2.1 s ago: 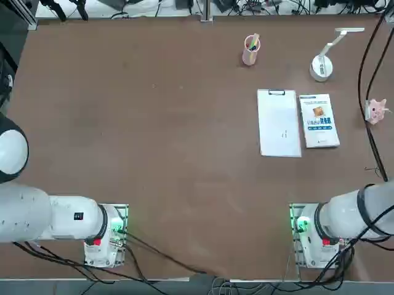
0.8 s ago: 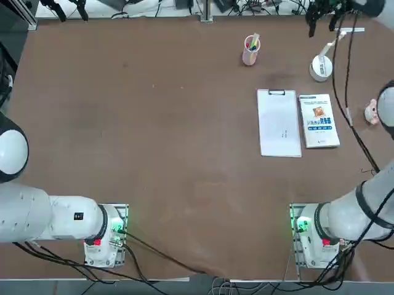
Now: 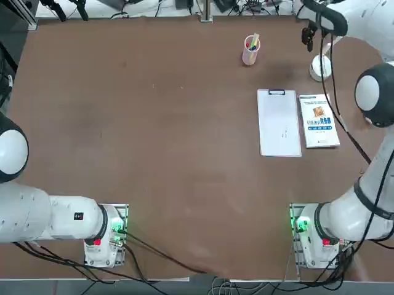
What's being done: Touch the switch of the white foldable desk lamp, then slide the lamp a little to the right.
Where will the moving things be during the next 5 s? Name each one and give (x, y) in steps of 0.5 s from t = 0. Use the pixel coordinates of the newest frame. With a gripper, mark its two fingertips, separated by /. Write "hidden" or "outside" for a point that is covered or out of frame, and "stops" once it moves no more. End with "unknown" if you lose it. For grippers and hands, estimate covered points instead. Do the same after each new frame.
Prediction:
right gripper: (310, 51)/(329, 44) (311, 53)/(329, 47) (313, 51)/(331, 44) (313, 50)/(331, 44) (313, 52)/(331, 45) (311, 55)/(329, 49) (306, 64)/(324, 58) (304, 70)/(322, 64) (304, 73)/(320, 66) stops

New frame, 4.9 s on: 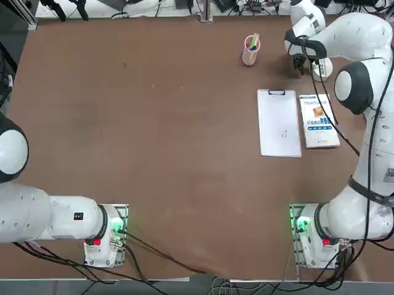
right gripper: (302, 75)/(318, 67) (302, 76)/(318, 68) (303, 78)/(319, 69) (303, 79)/(319, 70) (303, 78)/(319, 70) (302, 78)/(318, 69) (301, 78)/(317, 69) (300, 78)/(316, 69) (303, 69)/(319, 62) (305, 61)/(322, 54) (311, 57)/(328, 50)

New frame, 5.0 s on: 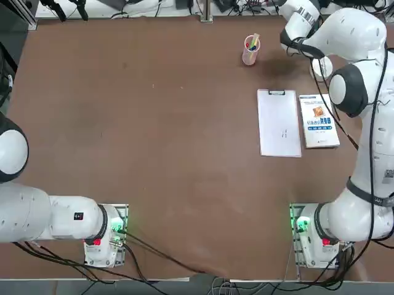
white foldable desk lamp: (329, 56) (329, 56) (329, 56) (329, 56) (329, 56) (331, 56) (333, 56) (338, 58) (346, 65) (348, 67) (351, 65)
right gripper: (311, 57)/(328, 50) (317, 57)/(333, 50) (319, 58)/(332, 51) (322, 57)/(329, 52) (323, 56)/(328, 53) (326, 56)/(330, 53) (329, 55)/(333, 52) (334, 57)/(338, 54) (345, 63)/(349, 60) (348, 65)/(352, 62) (352, 63)/(356, 60)

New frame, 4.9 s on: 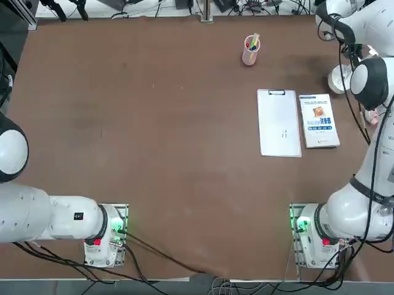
right gripper: (352, 63)/(356, 60) (351, 65)/(355, 62) (349, 67)/(354, 63) (345, 68)/(355, 62) (339, 62)/(354, 55) (326, 45)/(344, 38) (320, 28)/(340, 21) outside outside outside outside

